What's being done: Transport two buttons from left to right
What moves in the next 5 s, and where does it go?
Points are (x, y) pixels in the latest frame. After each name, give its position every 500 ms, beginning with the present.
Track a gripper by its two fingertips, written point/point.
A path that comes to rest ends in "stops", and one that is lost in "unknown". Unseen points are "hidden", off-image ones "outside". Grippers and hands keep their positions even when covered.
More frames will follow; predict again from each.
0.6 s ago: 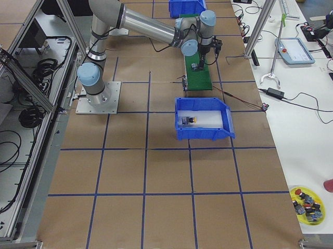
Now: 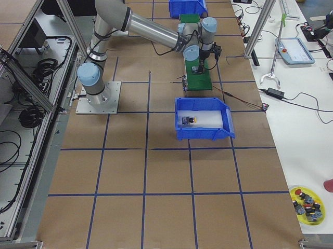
red-capped push button: (197, 70) (197, 70) (196, 71) (197, 69) (201, 66) (204, 71) (207, 88) (208, 116) (207, 119) stops
robot's right gripper: (201, 64)/(199, 74) (199, 67)/(198, 76) (195, 70)/(194, 77) (194, 70)/(193, 75) (200, 64)/(199, 69) (205, 81)/(206, 86) (206, 107)/(207, 112) (205, 115)/(206, 121) (204, 119)/(205, 124) (204, 116)/(207, 125) (209, 110)/(213, 123)

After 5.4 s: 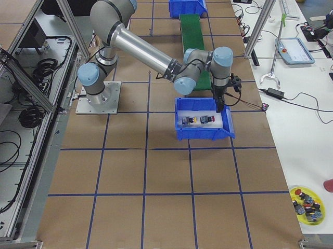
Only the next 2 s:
robot's right gripper: (215, 99)/(218, 112) (206, 56)/(206, 67) (185, 32)/(185, 42) (175, 33)/(176, 43) (175, 34)/(175, 44)

